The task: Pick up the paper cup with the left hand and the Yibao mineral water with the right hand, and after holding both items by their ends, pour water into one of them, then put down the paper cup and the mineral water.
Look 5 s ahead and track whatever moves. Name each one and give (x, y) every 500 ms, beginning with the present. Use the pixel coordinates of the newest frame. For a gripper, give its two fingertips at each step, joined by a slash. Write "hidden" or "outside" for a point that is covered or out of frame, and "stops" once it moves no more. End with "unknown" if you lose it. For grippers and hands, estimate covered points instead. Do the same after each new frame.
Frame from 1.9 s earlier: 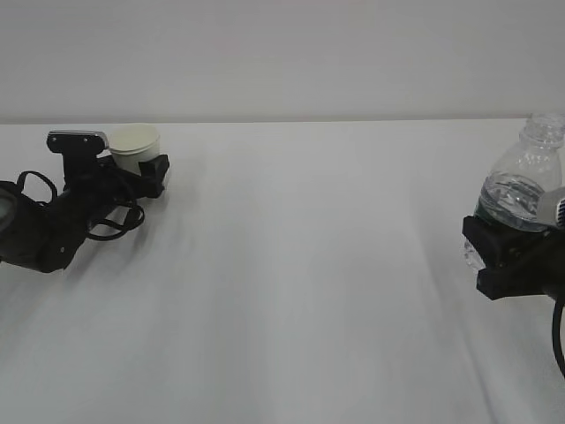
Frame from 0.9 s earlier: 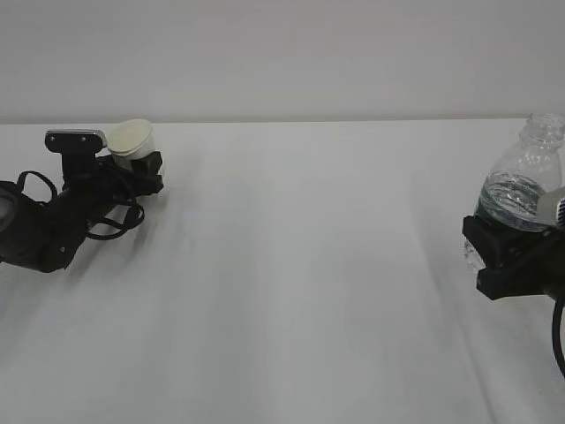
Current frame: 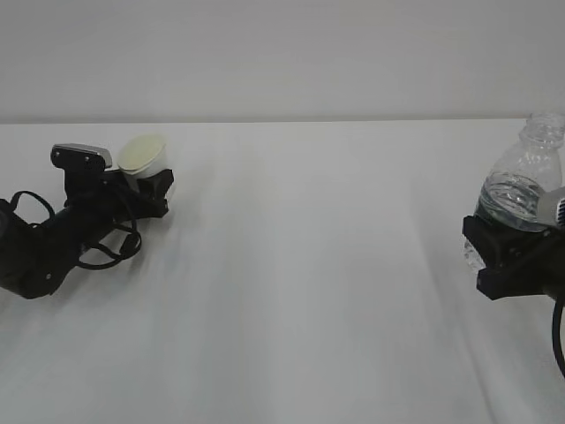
white paper cup: (148, 168) (132, 181) (145, 192) (164, 214) (186, 240) (237, 259) (290, 247) (320, 250) (339, 256) (356, 266) (379, 270)
clear water bottle with green label: (516, 197) (516, 197) (516, 197) (516, 197) (515, 197) (514, 199) (509, 205) (509, 205) (519, 186) (539, 165) (552, 158)
robot's left gripper: (146, 173)/(170, 177) (132, 184)/(157, 191) (146, 190)/(169, 200) (176, 218)/(193, 234) (192, 239)/(205, 259) (243, 258)/(256, 282) (300, 233)/(314, 260) (321, 228)/(333, 257) (349, 251)/(360, 284) (368, 269)/(379, 305) (391, 253)/(401, 290)
robot's right gripper: (468, 225)/(500, 213) (468, 225)/(500, 213) (468, 225)/(500, 213) (468, 225)/(500, 213) (468, 225)/(500, 213) (468, 226)/(500, 213) (465, 234)/(497, 220) (465, 235)/(496, 221) (477, 213)/(510, 200) (497, 192)/(533, 180) (516, 183)/(555, 169)

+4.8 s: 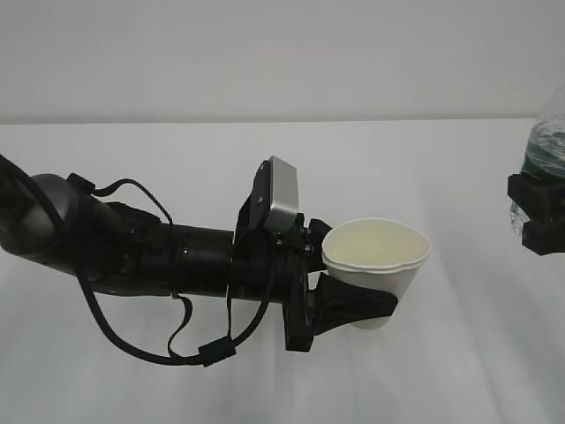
white paper cup: (374, 272) (388, 265) (397, 250) (401, 249) (417, 249) (432, 249) (431, 251) (430, 253) (430, 257) (430, 260) (429, 262)
clear water bottle with green label: (553, 157) (550, 161) (549, 160) (548, 173) (548, 176) (549, 177) (549, 187) (549, 197) (551, 206) (553, 214) (553, 206)
robot's left gripper: (383, 268)/(394, 305) (398, 258)/(408, 293) (408, 241)/(418, 276) (410, 245)/(420, 276) (434, 269)/(444, 305) (441, 244)/(453, 278) (439, 248)/(451, 283) (439, 248)/(451, 283) (439, 251)/(450, 285) (439, 256)/(449, 291) (438, 258)/(449, 293)
robot's right gripper: (513, 185)/(551, 172) (512, 196)/(548, 178) (518, 190)/(553, 164) (524, 208)/(555, 176) (534, 198)/(563, 164) (536, 207)/(562, 171) (539, 218)/(559, 179) (542, 225)/(558, 185) (547, 227)/(560, 186) (561, 238)/outside (562, 237)/outside

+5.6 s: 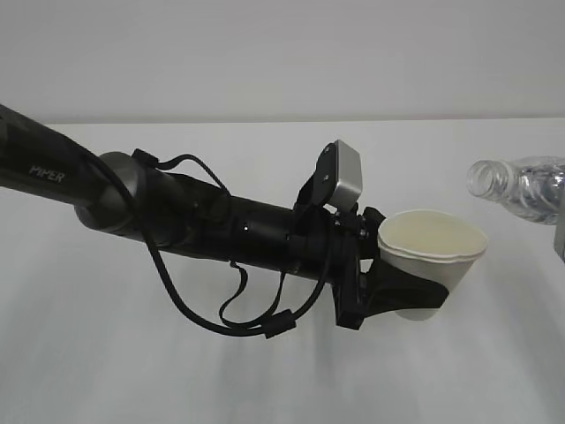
clear water bottle with green label: (554, 193) (554, 194) (554, 195) (554, 199) (553, 201) (549, 201) (548, 201) (548, 202) (549, 203) (549, 193) (548, 182)
robot's right gripper: outside outside outside outside outside outside (563, 207)/(561, 164) outside/(562, 164) outside/(563, 164) outside/(563, 154) outside/(563, 142)

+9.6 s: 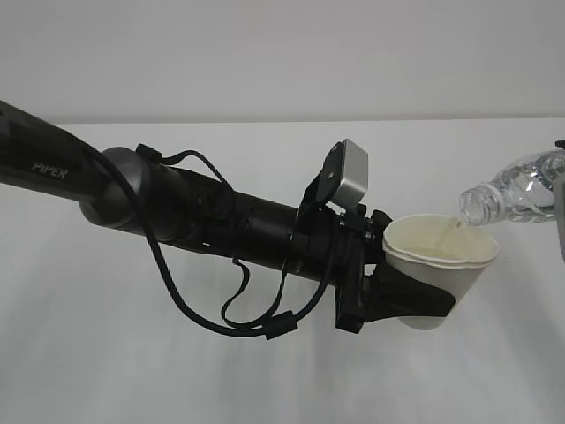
clear water bottle with green label: (550, 185) (550, 186) (550, 186) (550, 186) (550, 187) (550, 187) (551, 187) (548, 183) (542, 173) (536, 163) (529, 149)
robot's right gripper: outside/(563, 141) outside/(563, 140) outside/(563, 140) outside/(562, 140) outside/(562, 140) outside/(562, 140) outside/(562, 140) outside/(563, 139) (562, 182)/(560, 139) (541, 183)/(552, 139) (514, 182)/(532, 141)

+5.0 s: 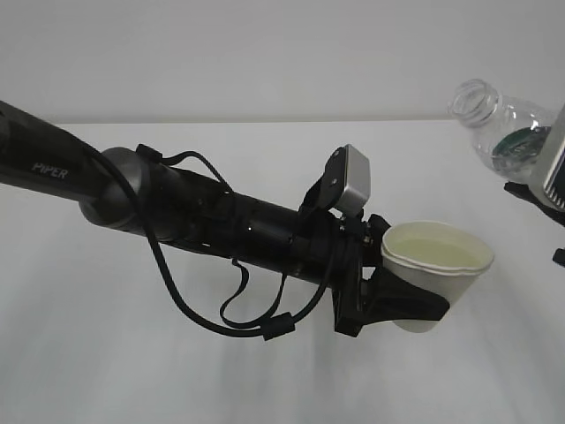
white paper cup: (432, 275) (424, 271) (410, 260) (392, 248) (358, 226) (307, 200) (246, 173) (178, 162) (153, 173) (149, 188) (147, 196)
clear water bottle with green label: (529, 149) (524, 133) (512, 123) (491, 116) (479, 123) (481, 135) (479, 140) (477, 145) (475, 148) stops
robot's left gripper: (440, 270)/(448, 306) (434, 269)/(443, 304) (421, 259)/(429, 292) (404, 246)/(412, 277) (367, 224)/(375, 250) (315, 196)/(323, 218) (253, 162)/(263, 178) (175, 155)/(187, 168) (153, 170)/(169, 181) (150, 184)/(167, 195) (150, 193)/(168, 205)
robot's right gripper: (514, 182)/(532, 141) (504, 172)/(532, 138) (468, 181)/(497, 157) (450, 153)/(482, 139) (430, 151)/(459, 141) (435, 164)/(465, 153) (435, 171)/(465, 159) (434, 173)/(464, 160) (431, 178)/(461, 165) stops

